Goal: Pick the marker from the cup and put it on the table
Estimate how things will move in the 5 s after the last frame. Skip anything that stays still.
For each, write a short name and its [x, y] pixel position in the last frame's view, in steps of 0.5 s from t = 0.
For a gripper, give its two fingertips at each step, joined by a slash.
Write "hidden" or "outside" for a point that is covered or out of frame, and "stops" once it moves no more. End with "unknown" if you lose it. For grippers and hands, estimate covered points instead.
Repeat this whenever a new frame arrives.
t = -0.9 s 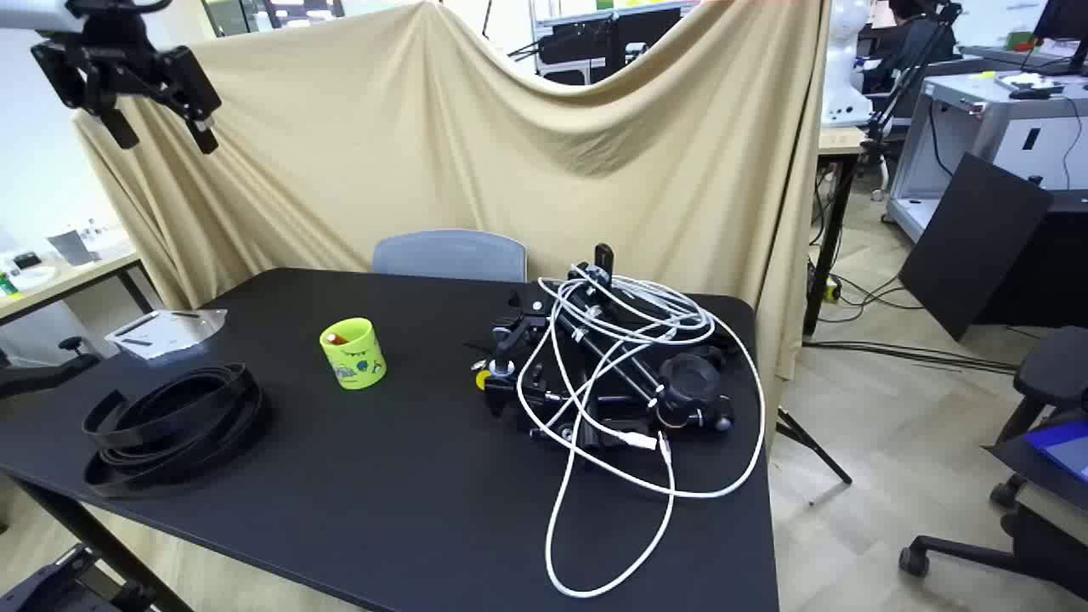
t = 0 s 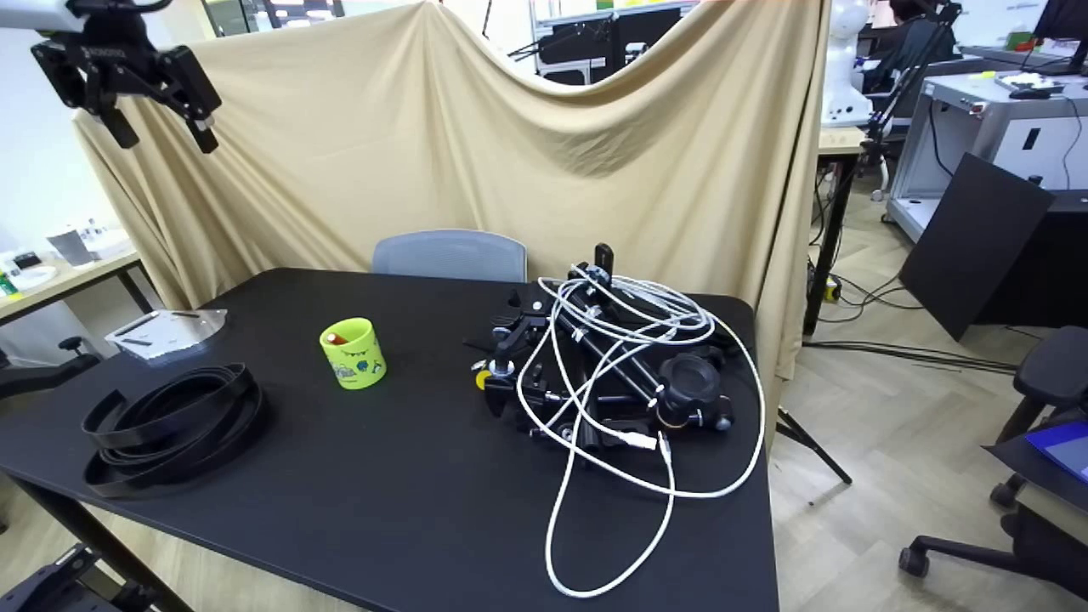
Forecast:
grey marker with red cap: [348, 354] [348, 354] [348, 354] [348, 354] [348, 354] [348, 354] [348, 354] [348, 354] [348, 354] [345, 352] [321, 326]
gripper: [210, 148]/[136, 143] [247, 161]/[180, 160] [305, 202]/[250, 208] [336, 262]/[285, 269] [333, 313]/[282, 317] [335, 319]/[284, 323] [344, 327]/[293, 331] [354, 331]/[309, 335] [348, 338]/[329, 340] [338, 338]/[327, 339] [313, 312]/[302, 313]

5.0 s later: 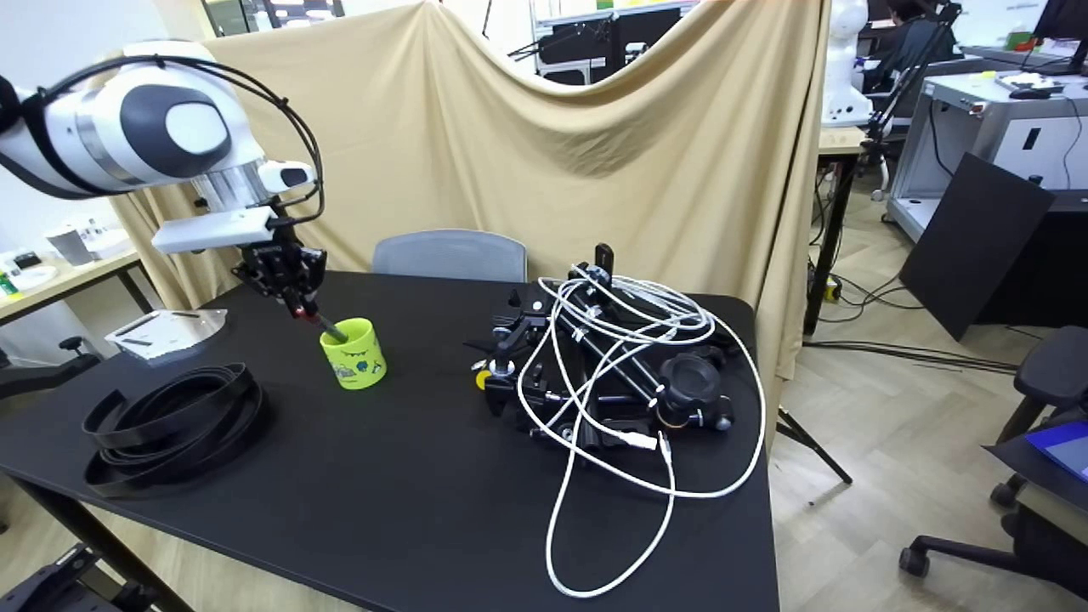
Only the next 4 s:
grey marker with red cap: [321, 326] [331, 287] [365, 279] [390, 300] [403, 331] [413, 357] [413, 368] [415, 375] [418, 376]
gripper: [313, 312]/[302, 313] [306, 269]/[295, 270] [354, 267]/[343, 267] [385, 308]/[374, 307] [403, 345]/[392, 345] [418, 350]/[406, 353] [416, 358]/[405, 360] [404, 365]/[380, 367] [408, 367]/[362, 363]

